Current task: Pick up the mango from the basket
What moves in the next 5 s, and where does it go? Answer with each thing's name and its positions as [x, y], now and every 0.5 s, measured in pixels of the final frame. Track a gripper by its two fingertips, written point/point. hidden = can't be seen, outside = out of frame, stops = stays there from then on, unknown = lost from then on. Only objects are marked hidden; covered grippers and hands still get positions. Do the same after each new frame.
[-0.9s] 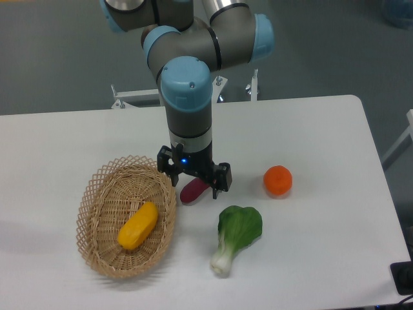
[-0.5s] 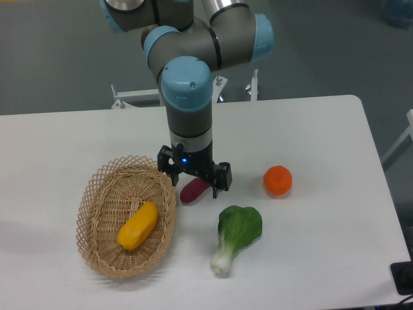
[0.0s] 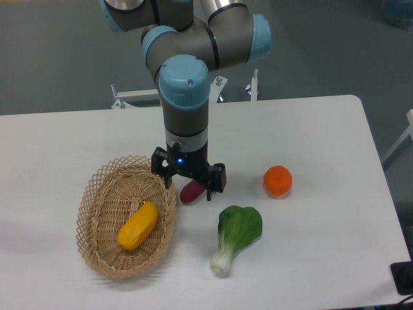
yellow mango: [137, 225] [137, 225] [137, 225] [137, 225] [137, 225] [136, 225] [134, 224] [148, 220] [184, 206] [241, 180] [283, 161]
gripper: [208, 196]/[170, 185] [191, 215]/[152, 207] [159, 231]/[124, 220] [150, 234]/[117, 222] [146, 236]/[114, 223] [143, 236]/[112, 225] [138, 236]/[119, 229] [139, 235]/[120, 229] [187, 218]/[165, 211] [251, 186]/[230, 176] [295, 168]/[274, 157]

